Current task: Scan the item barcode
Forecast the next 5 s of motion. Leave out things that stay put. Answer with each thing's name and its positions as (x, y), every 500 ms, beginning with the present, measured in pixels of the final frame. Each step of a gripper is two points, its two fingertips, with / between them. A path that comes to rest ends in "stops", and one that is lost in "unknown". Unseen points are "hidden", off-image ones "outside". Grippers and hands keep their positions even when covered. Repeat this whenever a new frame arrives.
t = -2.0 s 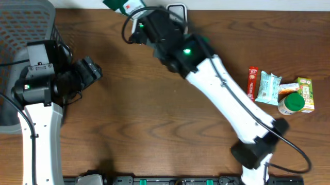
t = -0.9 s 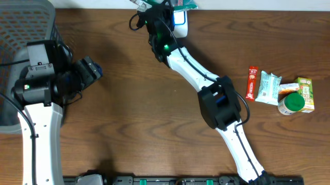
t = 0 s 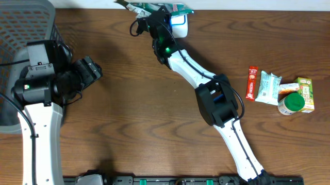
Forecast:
green and white flat pouch: (157, 8) (161, 7) (170, 7) (199, 17) (234, 48) (251, 72) (248, 79) (242, 86) (240, 89) stops
robot's right gripper: (165, 10)/(165, 9) (166, 10)/(166, 10) (168, 7)/(168, 7) (195, 1)/(195, 1) (237, 50)/(237, 50) (247, 80)/(247, 80) (247, 91)/(247, 91) (239, 96)/(263, 87) (239, 91)/(263, 85) stops

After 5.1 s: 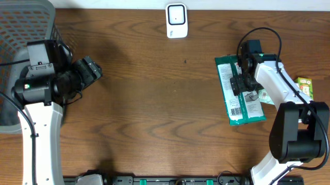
robot's left gripper: (81, 83)/(99, 68) (77, 83)/(96, 68) (58, 95)/(81, 80) (43, 107)/(68, 97) (42, 102)/(66, 98) (42, 104)/(67, 105) (59, 97)/(81, 97) (70, 97)/(90, 95) (80, 103)/(101, 98) (82, 107)/(105, 103) (82, 107)/(105, 103)

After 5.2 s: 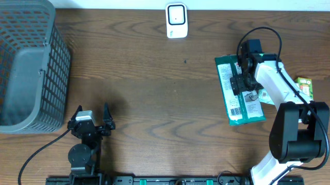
robot's right gripper: (239, 90)/(263, 84) (239, 90)/(263, 84) (239, 90)/(263, 84) (239, 90)/(263, 84) (239, 89)/(264, 84) (265, 67)/(302, 66) (288, 94)/outside (278, 105)/(325, 107) (254, 100)/(293, 98) (237, 102)/(266, 99) (232, 106)/(260, 104)

